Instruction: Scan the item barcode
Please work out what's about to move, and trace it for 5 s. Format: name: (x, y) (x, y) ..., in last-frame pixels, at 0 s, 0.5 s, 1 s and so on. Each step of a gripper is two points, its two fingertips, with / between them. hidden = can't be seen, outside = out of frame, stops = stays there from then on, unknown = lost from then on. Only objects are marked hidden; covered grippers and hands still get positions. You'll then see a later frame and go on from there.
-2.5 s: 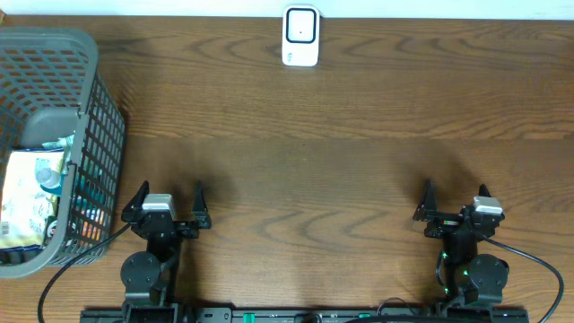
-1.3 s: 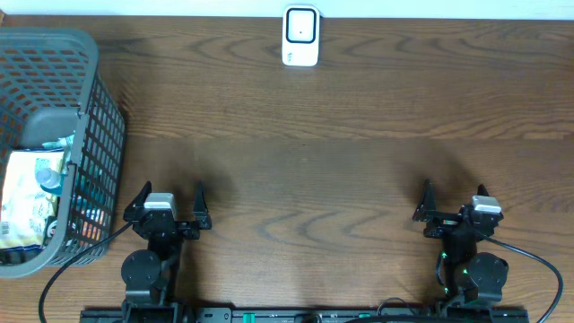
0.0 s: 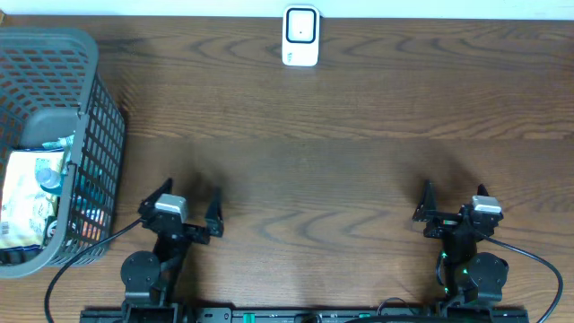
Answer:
robot's left gripper: (177, 181)/(221, 191) (178, 170)/(229, 198) (127, 130)/(191, 147) (128, 61)/(191, 76) outside outside outside/(3, 110) (5, 190)/(28, 142) (27, 200)/(44, 153) (53, 213)/(72, 169) (51, 206)/(69, 164)

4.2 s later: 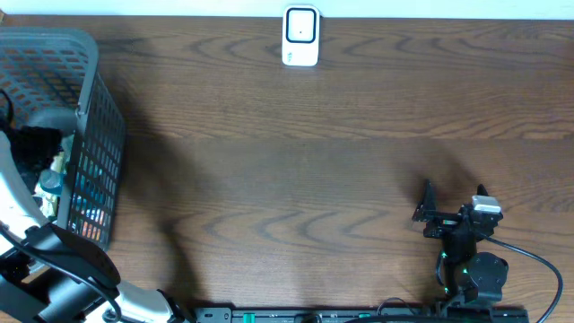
teal mouthwash bottle: (66, 184) (66, 184) (66, 184) (66, 184) (56, 176) (25, 153) (35, 119) (103, 98) (192, 101) (263, 125) (294, 146)
robot's left gripper: (40, 204)/(57, 158) (53, 211)/(71, 168) (57, 205)/(73, 170) (58, 194)/(68, 173) (57, 192)/(64, 176) outside/(6, 146) (8, 141)/(14, 122) (80, 112)/(86, 98) (188, 99)/(198, 88) (259, 126)/(274, 121) (283, 142)/(298, 140)

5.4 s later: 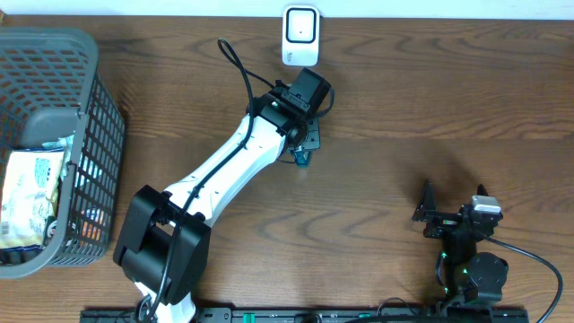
robot's left gripper: (290, 140)/(306, 138) (289, 135)/(311, 133) (287, 112)/(315, 109) (159, 83)/(194, 67) outside outside (25, 207)/(37, 179) (48, 220)/(57, 194) (46, 229)/(53, 203) (59, 241)/(64, 216) (61, 230)/(62, 229)

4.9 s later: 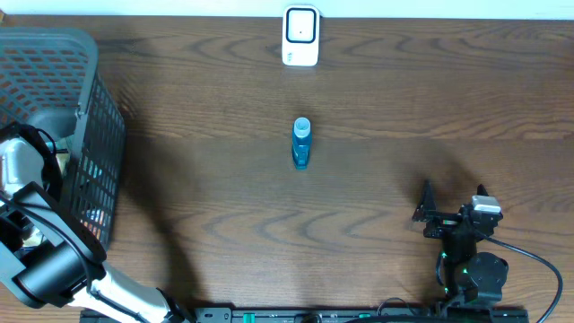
white snack bag with blue edges: (39, 199) (37, 196) (36, 195) (35, 196) (35, 196) (35, 196) (36, 196) (34, 198) (23, 188) (14, 172) (56, 179)
robot's left gripper: (61, 232)/(62, 226) (58, 235)/(61, 218) (43, 225)/(55, 190) outside/(21, 151) outside/(26, 143) (13, 187)/(55, 164) (25, 190)/(58, 179) (32, 202)/(51, 194) (20, 179)/(22, 177) outside outside

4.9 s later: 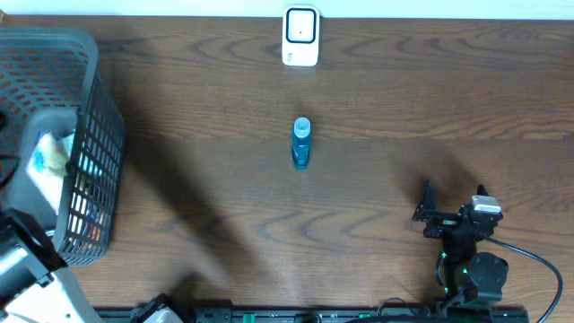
white snack bag with blue edges: (56, 179) (55, 182) (55, 183) (53, 185) (29, 168) (12, 136) (47, 72) (159, 72) (213, 106) (236, 121) (245, 127)
robot's left gripper: outside outside (15, 174)/(42, 134) (57, 195)/(72, 173) (45, 168)/(47, 166) outside (28, 44)/(31, 42) (168, 61)/(171, 60) (215, 96)/(218, 95) (229, 116)/(240, 113) (202, 83)/(234, 73)

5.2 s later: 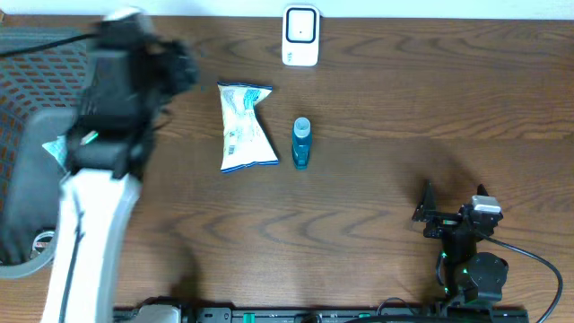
mint green wipes packet: (75, 153) (75, 153) (75, 153) (75, 154) (74, 154) (60, 140) (26, 105) (93, 56) (213, 72) (253, 91) (259, 99)
robot's left gripper: (138, 63)/(174, 46) outside (7, 158)/(27, 127) (47, 174)/(64, 147) (70, 166)/(77, 156) (64, 156)/(65, 154) outside (112, 63)/(114, 62) (219, 81)/(221, 80) (253, 92)/(255, 92) (264, 106)/(267, 105)

